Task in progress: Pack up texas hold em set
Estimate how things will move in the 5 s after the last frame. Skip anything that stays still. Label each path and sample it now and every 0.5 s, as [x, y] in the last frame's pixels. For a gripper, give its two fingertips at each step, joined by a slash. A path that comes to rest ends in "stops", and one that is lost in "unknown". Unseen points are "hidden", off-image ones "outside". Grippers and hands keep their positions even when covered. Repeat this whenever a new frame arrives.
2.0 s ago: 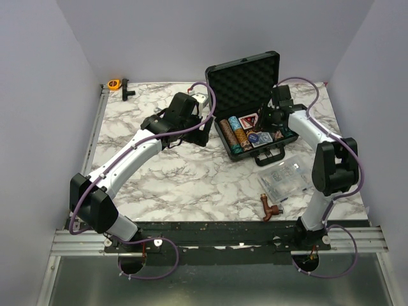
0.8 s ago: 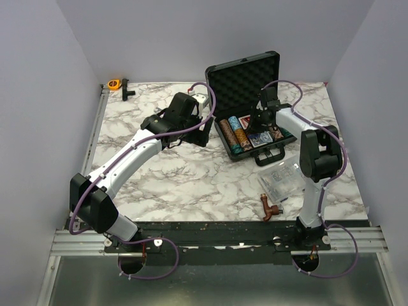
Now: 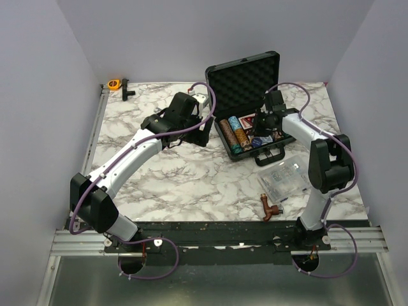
dark grey poker case: [251, 110] [251, 110] [251, 110] [251, 110] [254, 113] [257, 123] [258, 128] stops
robot's left gripper: [189, 133]/[208, 140] [175, 125]/[197, 130] [172, 123]/[195, 127] [171, 122]/[194, 127] [172, 123]/[194, 127] [177, 126]/[199, 131] [213, 138]/[231, 143] [247, 127]/[259, 129] [245, 136]/[254, 137] [242, 137]/[251, 138] [242, 137]/[251, 138]
robot's right gripper: [250, 134]/[254, 135] [242, 75]/[250, 88] [238, 56]/[240, 67] [241, 62]/[241, 62] [252, 76]/[252, 77] [266, 111]/[267, 112] [272, 141]/[286, 151] [272, 145]/[285, 153] [274, 148]/[282, 155] [273, 152]/[278, 156] [271, 155]/[273, 156]

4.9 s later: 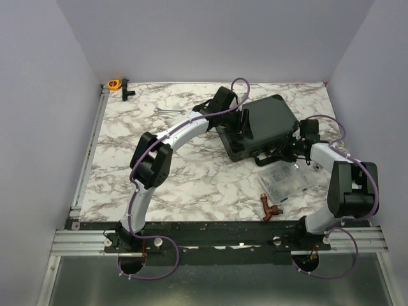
robot's right gripper: [272, 154]/[275, 156] [272, 155]/[272, 155] [272, 154]/[272, 154] [262, 142]/[262, 143] [271, 136]/[273, 139] [269, 152]/[271, 154] [268, 148]/[269, 149] [268, 145]/[269, 146] [269, 140]/[270, 141] [279, 140]/[280, 141] [274, 154]/[274, 154]

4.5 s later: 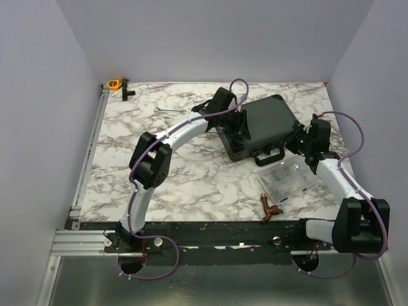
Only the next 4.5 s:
robot's left gripper: [242, 139]/[249, 139] [242, 139]/[249, 139] [242, 139]/[249, 139] [242, 139]/[249, 139] [242, 139]/[249, 139] [242, 139]/[249, 139] [225, 134]/[238, 134] [174, 105]/[194, 107] [136, 98]/[162, 99] unknown
robot's right gripper: [279, 140]/[280, 140] [274, 154]/[274, 154] [269, 156]/[269, 156] [269, 154]/[269, 154] [268, 155]/[268, 155] [269, 154]/[269, 154] [284, 130]/[288, 133] [298, 107]/[316, 116] [313, 102]/[334, 112] unknown

